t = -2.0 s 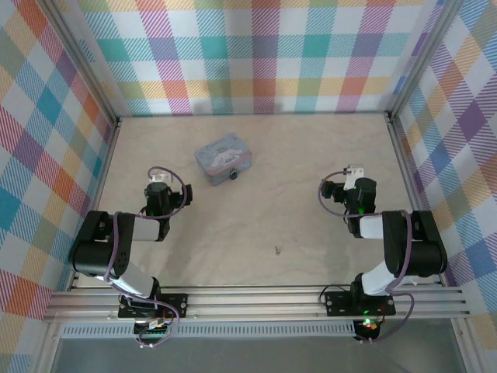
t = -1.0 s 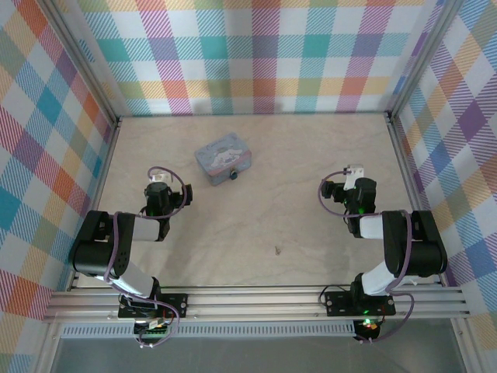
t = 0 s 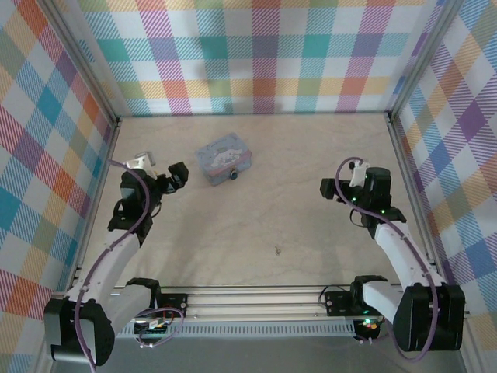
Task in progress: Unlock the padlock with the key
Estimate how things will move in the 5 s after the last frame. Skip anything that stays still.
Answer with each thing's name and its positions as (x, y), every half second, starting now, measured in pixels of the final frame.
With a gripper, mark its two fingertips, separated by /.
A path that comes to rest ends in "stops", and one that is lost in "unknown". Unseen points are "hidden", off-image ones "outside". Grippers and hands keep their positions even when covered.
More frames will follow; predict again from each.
robot's left gripper: (156, 172)/(180, 164) (205, 192)/(224, 185) (221, 194)/(239, 187) (220, 193)/(238, 186) (220, 193)/(238, 186) stops
robot's right gripper: (324, 181)/(347, 183) (298, 212)/(315, 214) (277, 241)/(290, 241) (275, 251)/(284, 251) (274, 254)/(281, 254) (277, 254)/(278, 254) (277, 249)/(279, 248) (269, 246)/(278, 245) (271, 250)/(279, 248) (275, 249)/(276, 249) (273, 243)/(273, 243)

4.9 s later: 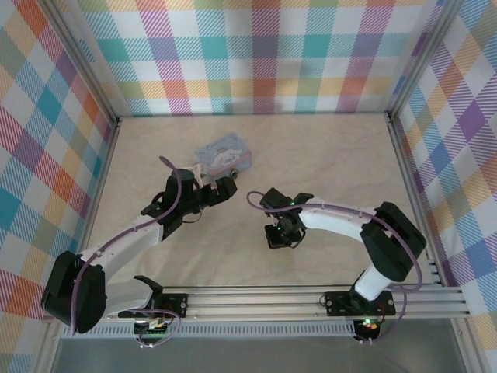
small metal key: hidden (259, 204) (254, 193) (253, 189) (253, 189) (254, 186) stops
robot's left gripper: (217, 193)/(235, 185) (227, 177)/(240, 172) (249, 174)/(255, 176) (256, 179)/(258, 180) (257, 179)/(257, 179) (257, 175)/(258, 175) (257, 174)/(258, 174) stops
robot's right gripper: (275, 246)/(275, 246) (263, 214)/(263, 214) (256, 194)/(256, 194) (255, 190)/(255, 190) (256, 189)/(257, 188) (261, 187)/(266, 185) (252, 187)/(256, 186) stops

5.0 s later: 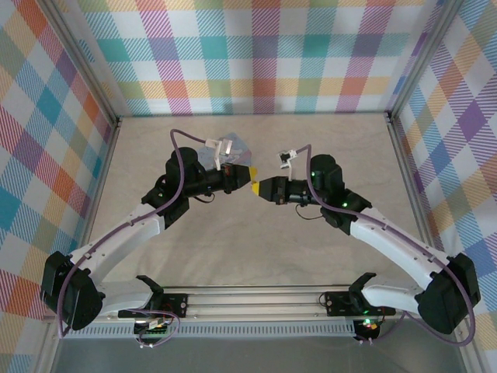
robot's left gripper: (256, 171)/(256, 171) (256, 170)/(256, 170) (256, 170)/(256, 170) (256, 170)/(256, 170) (255, 169)/(255, 169) (253, 169)/(257, 170) (248, 174)/(259, 170) (257, 175)/(261, 158) (259, 170)/(260, 158) (260, 168)/(260, 164) (260, 165)/(260, 164)
robot's right gripper: (252, 187)/(254, 187) (253, 188)/(256, 187) (251, 187)/(255, 187) (250, 186)/(253, 186) (253, 186)/(253, 186) (258, 190)/(258, 190) (260, 190)/(260, 190) (257, 177)/(257, 177) stops

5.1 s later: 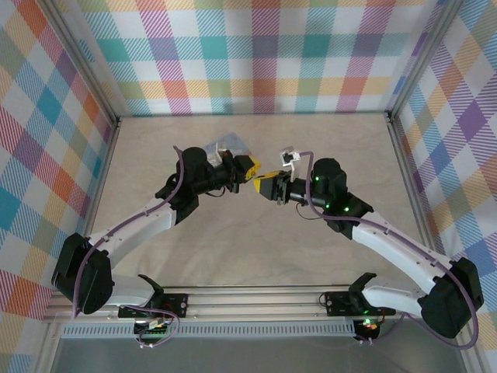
small metal key: (252, 173) (245, 162) (244, 162) (245, 162) (252, 167) (270, 180) (287, 193) (291, 194) (300, 196) (309, 193) (311, 194)
light blue tin box: (223, 159) (223, 159) (223, 159) (223, 159) (223, 159) (223, 159) (223, 159) (223, 159) (227, 168) (241, 180) (254, 188)
small teal padlock: hidden (234, 175) (234, 175) (234, 175) (234, 175) (234, 175) (234, 175) (234, 175) (232, 184) (239, 199) (246, 206)
robot's left gripper: (260, 164)/(260, 164) (249, 149)/(250, 149) (250, 148)/(250, 148) (250, 148)/(250, 148) (248, 151)/(253, 146) (238, 143)/(255, 138) (236, 149)/(258, 148) (238, 149)/(260, 150) (241, 159)/(263, 163) (255, 180)/(277, 186) (269, 193)/(289, 200)
robot's right gripper: (255, 181)/(258, 179) (252, 174)/(257, 172) (245, 164)/(249, 163) (244, 164)/(245, 164) (249, 167)/(249, 167) (272, 184)/(272, 184) (288, 197)/(288, 197) (293, 198)/(293, 198) (300, 200)/(300, 200) (311, 196)/(311, 196) (315, 198)/(315, 198)

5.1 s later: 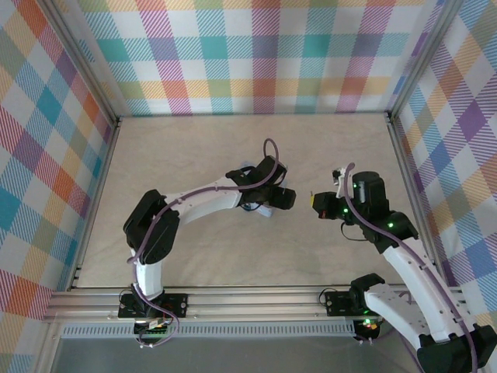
small metal key: (311, 195) (296, 195) (278, 190) (265, 187) (262, 189) (262, 189) (262, 189) (262, 189) (262, 189) (264, 194) (267, 203)
robot's left gripper: (269, 193)/(290, 199) (239, 183)/(263, 187) (220, 203)/(239, 203) (227, 205)/(244, 205) (232, 205)/(247, 206) (236, 207)/(249, 208) (242, 205)/(252, 206) (248, 206)/(256, 207) (251, 207)/(257, 208) stops
robot's right gripper: (313, 199)/(313, 199) (298, 200)/(298, 200) (277, 199)/(277, 199) (264, 190)/(264, 190) (263, 194)/(263, 194) (264, 194)/(264, 194) (264, 194)/(264, 194) (264, 194)/(264, 194) (264, 193)/(264, 193) (264, 193)/(264, 193) (274, 196)/(274, 196)

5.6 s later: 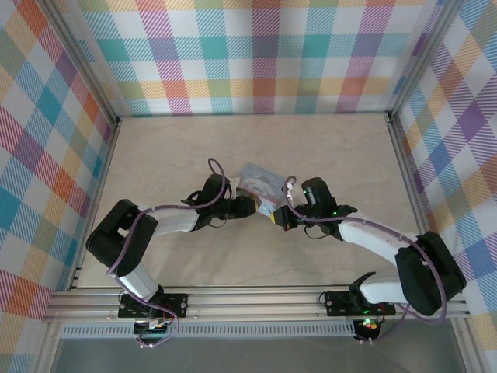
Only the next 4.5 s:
small metal key: (270, 213) (272, 204) (272, 208) (268, 215) (265, 212) (264, 209) (263, 207) stops
robot's right gripper: (272, 216)/(272, 216) (275, 205)/(275, 205) (276, 208)/(276, 208) (268, 218)/(268, 218) (266, 213)/(266, 213) (265, 211)/(265, 211) (265, 210)/(265, 210) stops

